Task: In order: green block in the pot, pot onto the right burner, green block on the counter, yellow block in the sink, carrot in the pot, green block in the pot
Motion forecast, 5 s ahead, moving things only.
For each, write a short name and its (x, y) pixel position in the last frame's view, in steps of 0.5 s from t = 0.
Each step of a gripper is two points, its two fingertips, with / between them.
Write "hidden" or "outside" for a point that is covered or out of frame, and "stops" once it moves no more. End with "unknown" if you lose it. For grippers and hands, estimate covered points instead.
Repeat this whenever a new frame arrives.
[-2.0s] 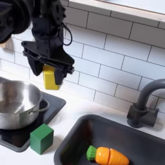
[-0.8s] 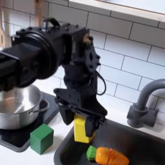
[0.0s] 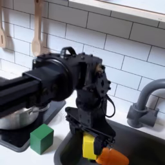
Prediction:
yellow block: (92, 146) (98, 155) (102, 160) (95, 163) (94, 164) stops
gripper: (83, 136)/(98, 145) (90, 146)/(105, 155) (94, 151)/(108, 161) (91, 144)/(110, 157) (85, 126)/(102, 139) (85, 125)/(96, 140) (85, 139)/(93, 155) (95, 148)/outside (99, 142)/(107, 160) (102, 144)/(110, 161) (103, 145)/(112, 162)

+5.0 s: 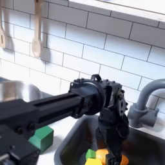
toy carrot: (107, 158) (107, 158) (108, 160) (107, 160) (105, 149) (100, 135) (96, 122) (82, 109) (57, 95) (36, 83) (16, 79)
gripper: (103, 145)/(112, 162) (103, 148)/(111, 164) (105, 152)/(111, 164) (105, 152)/(111, 164) (103, 141)/(110, 153) (97, 127)/(105, 139) (96, 114)/(105, 125) (84, 99)/(95, 110) (57, 88)/(70, 97) (36, 74)/(50, 81) (15, 69)/(30, 76)

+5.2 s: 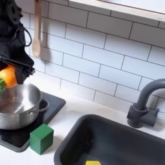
toy carrot: (8, 77) (6, 87) (10, 94) (13, 99) (13, 106) stops
gripper: (9, 69)/(23, 76) (3, 81)/(17, 88) (10, 87)/(24, 92) (12, 87)/(31, 95) (11, 79)/(30, 88) (19, 82)/(39, 91) (29, 99)/(48, 110) (34, 113)/(54, 125) (39, 123)/(58, 135) (38, 133)/(56, 144) (36, 143)/(50, 153)

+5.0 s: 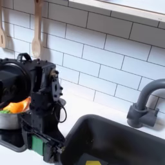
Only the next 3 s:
toy carrot: (14, 106) (14, 106) (14, 106) (13, 105) (11, 104) (8, 103) (5, 102)
green block: (42, 141) (45, 137) (46, 115) (38, 96) (31, 101) (24, 105) (16, 109)
gripper: (36, 143)/(50, 153) (41, 142)/(51, 148) (44, 119)/(54, 124) (34, 93)/(44, 98) (17, 82)/(28, 86) (11, 83)/(22, 87) (5, 82)/(25, 90)

